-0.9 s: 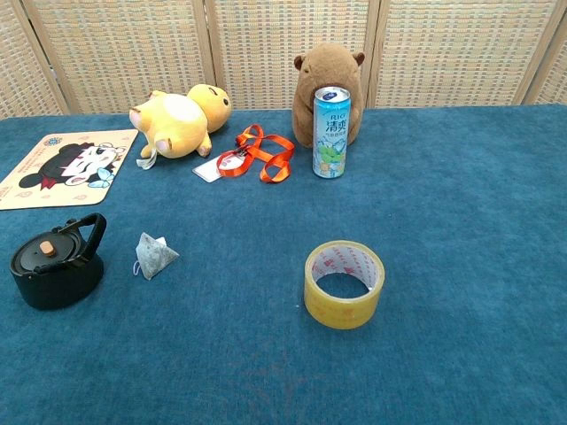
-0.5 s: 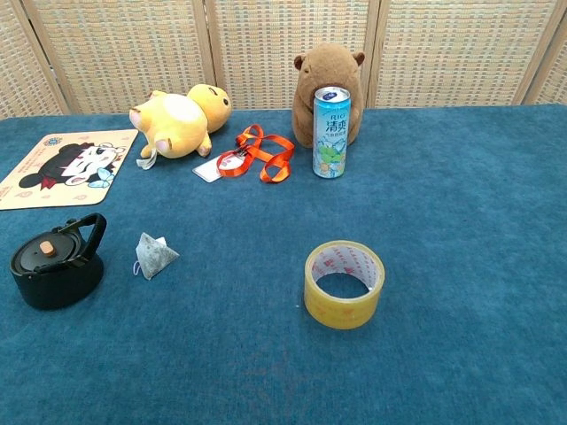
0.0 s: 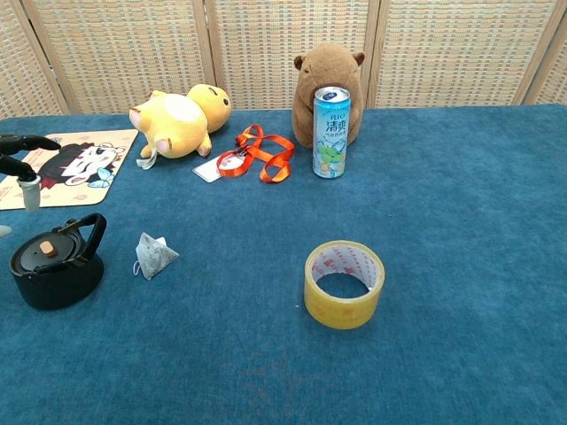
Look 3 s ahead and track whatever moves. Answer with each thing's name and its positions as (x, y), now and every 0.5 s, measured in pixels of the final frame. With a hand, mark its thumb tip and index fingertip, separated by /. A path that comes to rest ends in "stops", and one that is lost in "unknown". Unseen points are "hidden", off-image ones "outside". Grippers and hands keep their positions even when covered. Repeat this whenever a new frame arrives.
black teapot lid with wooden knob: (47, 252) (47, 252) (47, 252) (45, 254) (36, 224) (13, 209) (5, 241)
five-fingered robot hand: (10, 230)/(33, 210) (23, 238)/(46, 222) (30, 249)/(51, 233) (36, 256)/(50, 242) (28, 224)/(38, 212) (9, 207)/(12, 195) (0, 222)/(14, 203)

